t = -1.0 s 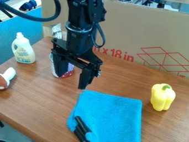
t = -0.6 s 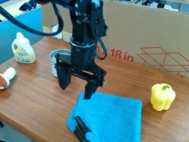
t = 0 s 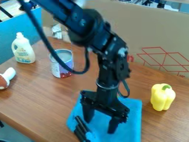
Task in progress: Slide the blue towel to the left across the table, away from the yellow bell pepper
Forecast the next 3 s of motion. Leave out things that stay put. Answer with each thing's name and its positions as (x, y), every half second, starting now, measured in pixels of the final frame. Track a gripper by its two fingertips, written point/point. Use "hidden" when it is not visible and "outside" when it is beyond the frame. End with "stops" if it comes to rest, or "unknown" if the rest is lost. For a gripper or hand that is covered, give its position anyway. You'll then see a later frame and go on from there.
blue towel: (107, 119) (107, 120) (79, 115) (65, 113) (60, 112) (55, 112) (53, 111)
black cylindrical clip: (82, 130) (83, 130) (53, 121) (38, 117) (34, 117) (29, 116) (26, 116)
black robot gripper: (88, 122)/(110, 133) (94, 126)/(115, 138) (65, 116)/(85, 128) (53, 108)/(72, 120) (53, 102)/(72, 113) (52, 95)/(72, 106) (52, 92)/(72, 102)

